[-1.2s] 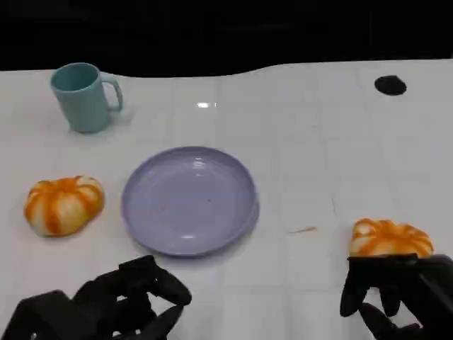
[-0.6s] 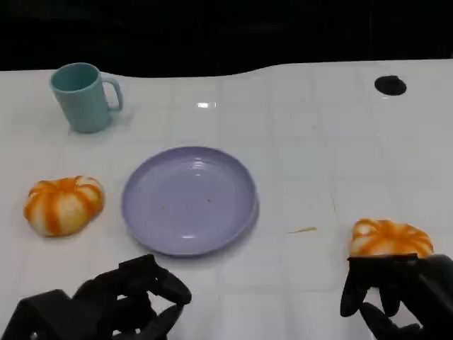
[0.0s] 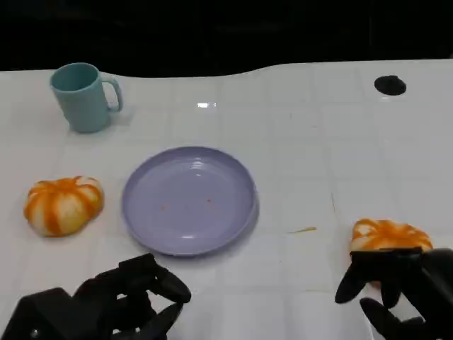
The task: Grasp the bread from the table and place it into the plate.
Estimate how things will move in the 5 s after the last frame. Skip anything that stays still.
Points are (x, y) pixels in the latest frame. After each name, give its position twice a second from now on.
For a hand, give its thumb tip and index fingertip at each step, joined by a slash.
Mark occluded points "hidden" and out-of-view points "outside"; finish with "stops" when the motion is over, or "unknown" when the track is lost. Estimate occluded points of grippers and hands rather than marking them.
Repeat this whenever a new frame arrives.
orange striped bread roll: (391, 254) (391, 254) (391, 254) (391, 254) (391, 254) (385, 243) (379, 228) (361, 217) (323, 203) (264, 189) (229, 180)
left robot hand: (180, 305)/(188, 299) (182, 306)/(190, 300) (183, 306)/(191, 300) (184, 307)/(192, 301) (185, 307)/(194, 301) (187, 305)/(196, 299) (187, 303)/(196, 297) (189, 305)/(198, 299) stops
right robot hand: (362, 300)/(339, 300) (372, 298)/(339, 256) (385, 298)/(349, 219) (388, 299)/(355, 216) (382, 294)/(355, 227) (366, 277)/(347, 227) (357, 258)/(341, 222) (341, 247)/(326, 216) (302, 233)/(290, 204) (246, 219)/(232, 191) (212, 212)/(196, 180)

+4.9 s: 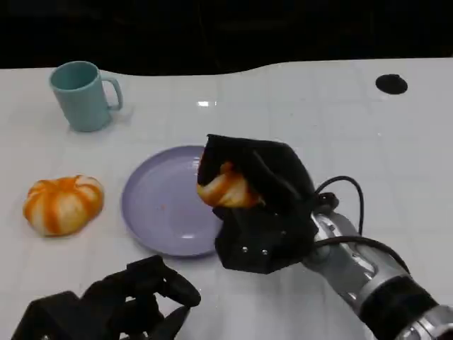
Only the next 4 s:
orange striped bread roll: (233, 178) (214, 188) (200, 209) stops
right robot hand: (214, 210)/(202, 183) (202, 216)/(176, 169) (190, 216)/(174, 149) (213, 221)/(192, 149) (253, 239)/(231, 178) (295, 259)/(274, 220) (336, 279)/(317, 263) (377, 298)/(360, 307) (375, 299)/(359, 307)

